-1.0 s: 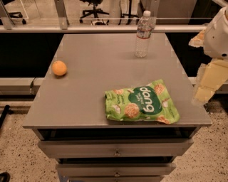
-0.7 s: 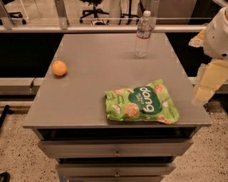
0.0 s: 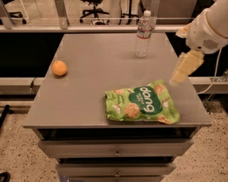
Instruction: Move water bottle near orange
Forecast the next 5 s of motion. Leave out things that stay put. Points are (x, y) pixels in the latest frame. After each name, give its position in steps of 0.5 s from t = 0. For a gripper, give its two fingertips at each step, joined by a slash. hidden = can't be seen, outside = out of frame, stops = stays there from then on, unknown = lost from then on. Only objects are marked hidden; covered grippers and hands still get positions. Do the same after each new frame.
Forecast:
clear plastic water bottle: (144, 36) (144, 36) (144, 36) (144, 36) (144, 36) (143, 35) (141, 35) (140, 34) (139, 34) (120, 34) (100, 38)
robot gripper: (173, 84)/(177, 34) (157, 68)/(168, 25) (147, 54)/(164, 16) (143, 49)/(160, 17) (138, 44)/(156, 18) (135, 39)/(151, 20) (133, 33)/(142, 24) (132, 32)/(141, 24) (131, 32)/(139, 23) (113, 31)/(121, 23) (92, 36)/(100, 27)

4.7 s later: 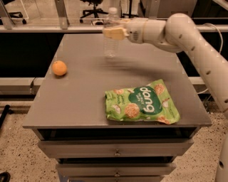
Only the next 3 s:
clear plastic water bottle: (112, 34) (94, 40) (77, 47) (74, 48) (73, 50) stops
robot gripper: (104, 32)/(112, 23) (86, 38)/(94, 29) (68, 44)/(77, 34) (65, 46)/(74, 36) (64, 48)/(73, 37) (64, 53)/(78, 36) (64, 59)/(82, 35)

